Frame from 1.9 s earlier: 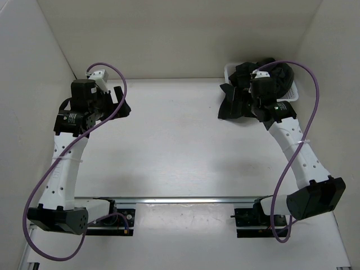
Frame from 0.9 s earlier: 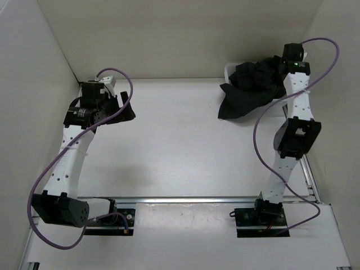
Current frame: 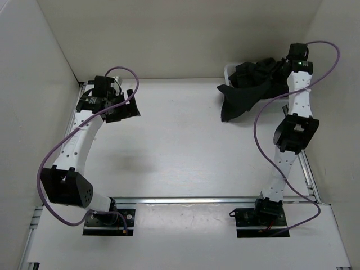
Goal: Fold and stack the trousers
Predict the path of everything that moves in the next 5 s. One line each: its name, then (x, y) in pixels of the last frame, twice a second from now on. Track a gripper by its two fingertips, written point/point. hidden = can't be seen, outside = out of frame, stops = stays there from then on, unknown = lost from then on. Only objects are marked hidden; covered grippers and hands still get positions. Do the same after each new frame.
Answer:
black trousers: (254, 87) (244, 104) (191, 160) (190, 161) (189, 157) (187, 156) (185, 155) (184, 155) (184, 155) (183, 139) (183, 91)
robot's left gripper: (121, 119)/(139, 114) (115, 112)/(133, 106) (125, 125)/(142, 120) (151, 168)/(169, 165) (158, 154)/(158, 154) (114, 59)/(114, 59) (121, 109)/(131, 105) (123, 136)/(140, 130) (138, 143)/(138, 143) (133, 119)/(133, 119) (113, 83)/(113, 83)
robot's right gripper: (272, 81)/(272, 81) (229, 61)/(231, 61) (229, 123)/(229, 123) (238, 130)/(256, 137) (236, 127)/(236, 127) (244, 64)/(244, 64) (251, 141)/(256, 144) (239, 133)/(257, 140) (205, 127)/(223, 130) (202, 125)/(202, 125) (223, 92)/(223, 92)

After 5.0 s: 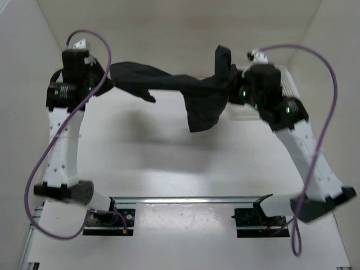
black trousers: (183, 89) (177, 141) (175, 156) (174, 142) (172, 143) (172, 145) (170, 140) (168, 128) (177, 146) (181, 154) (181, 154)
robot's left gripper: (113, 83)/(113, 83) (115, 126)/(115, 126) (121, 142)/(122, 142) (120, 141)/(121, 140) (111, 147)/(126, 139) (118, 155)/(134, 145) (124, 153)/(124, 153) (104, 102)/(104, 102) (96, 139)/(109, 125) (104, 132)/(104, 132) (106, 138)/(106, 138)
robot's right gripper: (223, 92)/(223, 92) (227, 150)/(228, 150) (212, 147)/(231, 148) (196, 93)/(196, 93) (183, 110)/(196, 111) (218, 138)/(234, 144) (214, 141)/(216, 142) (235, 92)/(235, 92) (247, 149)/(260, 159) (254, 148)/(254, 148) (242, 125)/(242, 125)

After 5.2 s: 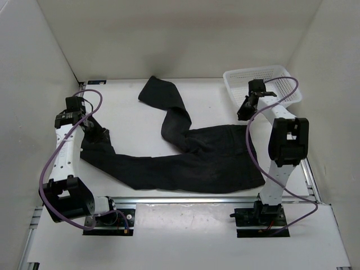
black trousers: (181, 154) (181, 154) (181, 154) (182, 152) (180, 143) (176, 131) (180, 134) (179, 136) (175, 137) (173, 140) (173, 140)
robot's left gripper: (106, 139)/(106, 139) (106, 139)/(106, 139) (103, 160)/(116, 147) (118, 159)/(119, 159) (120, 132)/(120, 132) (104, 109)/(117, 99) (105, 148)/(118, 136) (112, 135)/(112, 135) (92, 96)/(105, 87) (99, 142)/(106, 137) (110, 171)/(119, 162)
robot's right gripper: (239, 119)/(239, 119) (237, 106)/(237, 106) (235, 123)/(250, 132) (233, 174)/(245, 187) (235, 175)/(236, 177) (245, 149)/(245, 149) (250, 155)/(250, 155) (253, 156)/(253, 156) (257, 154)/(257, 154) stops

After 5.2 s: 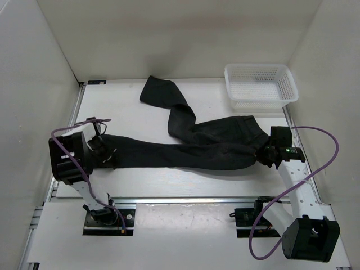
black trousers: (173, 140) (179, 132) (174, 150) (173, 154) (173, 154) (174, 155) (176, 156) (176, 156) (176, 156) (176, 156) (166, 148)
robot's left gripper: (114, 168)/(118, 164) (105, 133)/(105, 133) (89, 156)/(101, 141) (125, 106)/(129, 104) (173, 126)/(182, 125) (174, 140)/(174, 140) (160, 127)/(172, 125) (148, 109)/(159, 102) (152, 108)/(161, 100) (152, 101)/(152, 101) (96, 69)/(96, 69)
robot's right gripper: (256, 157)/(256, 157) (253, 155)/(253, 155) (255, 158)/(266, 171) (254, 139)/(254, 139) (238, 139)/(241, 141) (243, 144)/(247, 147) (253, 146)/(257, 149) (257, 139)/(261, 142) (256, 140)/(261, 144) stops

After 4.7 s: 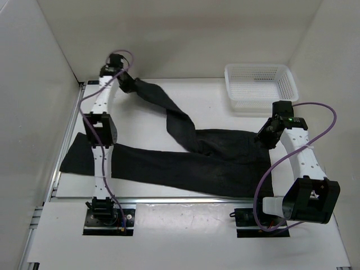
black trousers: (176, 156) (166, 148) (168, 152) (168, 153) (170, 154) (177, 154) (178, 154) (178, 154) (178, 154) (178, 154) (178, 151)
robot's left gripper: (136, 90)/(136, 90) (90, 89)/(95, 85) (98, 106)/(106, 100) (104, 129)/(118, 120) (112, 125)/(112, 125) (97, 131)/(110, 121) (100, 129)/(112, 120) (101, 117)/(101, 117) (81, 130)/(94, 120) (113, 113)/(113, 113) (131, 126)/(131, 126)
robot's right gripper: (256, 141)/(262, 146) (257, 142)/(263, 146) (252, 137)/(264, 146) (251, 133)/(263, 142) (257, 139)/(257, 139) (280, 146)/(280, 146) (280, 146)/(280, 146) (281, 147)/(281, 147) (277, 141)/(287, 152) (261, 131)/(261, 131) (246, 146)/(247, 147)

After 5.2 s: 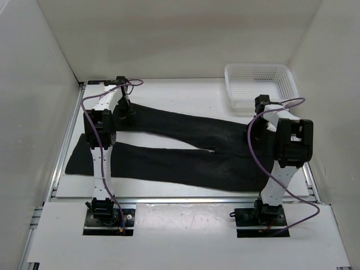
black trousers: (179, 149) (179, 145) (179, 142) (181, 139) (182, 137) (182, 137) (182, 137) (182, 137) (182, 137) (180, 131) (177, 122)
robot's left gripper: (131, 125)/(131, 125) (125, 118)/(139, 114) (110, 145)/(110, 145) (122, 139)/(122, 139) (97, 141)/(102, 136) (87, 154)/(96, 144) (92, 146)/(92, 146) (92, 138)/(92, 138) (91, 136)/(91, 136) (90, 135)/(90, 135) (82, 120)/(82, 120)
robot's right gripper: (246, 140)/(247, 142) (247, 124)/(255, 130) (250, 148)/(250, 148) (244, 165)/(245, 165) (243, 163)/(248, 166) (242, 160)/(248, 165) (238, 160)/(245, 167) (234, 175)/(241, 186) (245, 178)/(249, 185) (251, 175)/(251, 176) (265, 145)/(265, 145)

